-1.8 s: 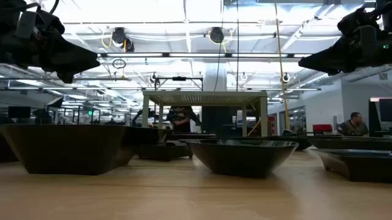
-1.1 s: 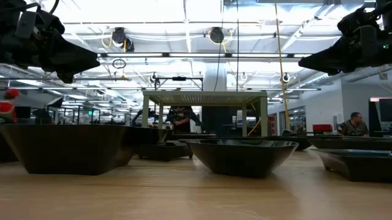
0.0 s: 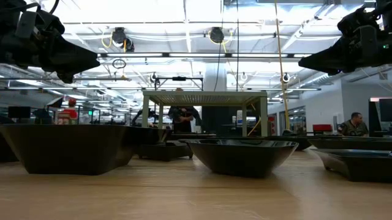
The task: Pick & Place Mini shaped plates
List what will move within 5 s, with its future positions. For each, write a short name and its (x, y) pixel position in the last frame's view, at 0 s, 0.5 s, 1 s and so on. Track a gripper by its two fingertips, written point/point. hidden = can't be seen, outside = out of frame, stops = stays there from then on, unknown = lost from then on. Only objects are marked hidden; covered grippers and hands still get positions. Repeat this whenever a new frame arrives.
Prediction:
robot's right gripper: (301, 63)/(299, 65) (301, 63)/(299, 65) (301, 63)/(299, 65) (301, 63)/(299, 65) (301, 63)/(299, 65) (301, 62)/(299, 64) (300, 59)/(299, 65) (311, 12)/(305, 22) outside outside outside

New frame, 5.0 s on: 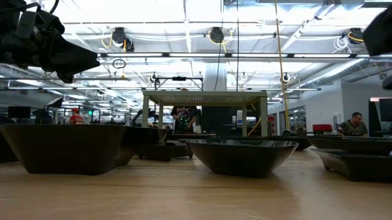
small black dish: hidden hidden hidden hidden hidden (327, 50) (245, 45) (240, 72) (237, 84) (237, 90) (238, 93)
robot's right gripper: outside outside outside outside outside (343, 28)/(343, 28) (248, 49)/(248, 49) (249, 76)/(249, 76) (246, 89)/(246, 89) (245, 87)/(246, 87) (244, 86)/(247, 88)

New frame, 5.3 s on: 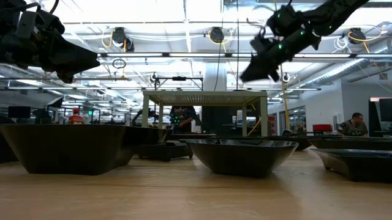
shallow black square plate: (361, 164) (361, 164) (361, 164) (361, 164) (361, 164) (360, 164) (359, 164) (357, 152) (347, 111) (305, 64) (231, 34)
robot's right gripper: (237, 75)/(240, 79) (252, 27)/(248, 33) (350, 109)/(330, 113) (332, 114)/(315, 119) (340, 150)/(321, 150) (347, 154)/(329, 154) (347, 162)/(335, 161) (342, 160)/(341, 160) (327, 99)/(326, 99) (280, 45)/(280, 45) (224, 29)/(224, 29)

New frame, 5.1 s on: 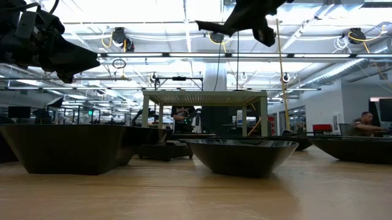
shallow black square plate: (216, 28) (219, 48) (232, 64) (233, 69) (235, 75) (236, 81) (237, 83) (239, 88) (240, 91) stops
robot's right gripper: (222, 32)/(222, 32) (227, 49)/(227, 49) (239, 64)/(239, 64) (240, 66)/(240, 66) (247, 74)/(247, 74) (242, 81)/(242, 81) (244, 84)/(244, 84) (245, 86)/(245, 86) (242, 84)/(245, 87) (239, 53)/(241, 57) (259, 27)/(256, 33)

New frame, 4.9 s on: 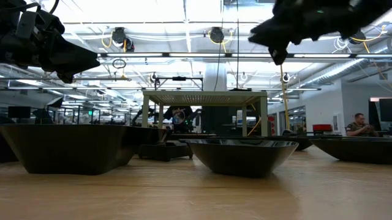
robot's left gripper: (100, 63)/(97, 57) (100, 63)/(97, 57) (101, 59)/(97, 53) (101, 52)/(98, 43) (111, 44)/(109, 33) (171, 84)/(175, 81) (195, 126)/(198, 128) (191, 144)/(194, 146) (190, 143)/(193, 145) stops
robot's right gripper: (251, 31)/(250, 37) (272, 50)/(269, 54) (281, 48)/(276, 52) (291, 53)/(287, 56) (290, 37)/(287, 38) (292, 24)/(290, 26) (293, 26)/(289, 28) stops

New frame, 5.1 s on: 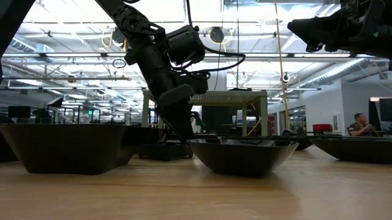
mini black square dish: hidden hidden hidden hidden hidden hidden (215, 56) (222, 40) (229, 24) (232, 19) (232, 20)
robot's left gripper: (191, 143)/(193, 143) (192, 137)/(194, 136) (189, 138)/(190, 139) (188, 142)/(190, 143) (189, 142)/(190, 142) (191, 131)/(191, 131) (206, 49)/(206, 49) (218, 18)/(218, 18) (220, 12)/(220, 12) stops
robot's right gripper: (292, 27)/(289, 30) (292, 28)/(289, 30) (292, 28)/(289, 30) (292, 28)/(289, 30) (292, 28)/(289, 30) (292, 28)/(289, 30) (292, 25)/(289, 28) (279, 30)/(277, 37) (256, 26)/(256, 35) (236, 28)/(238, 36) (236, 29)/(236, 34)

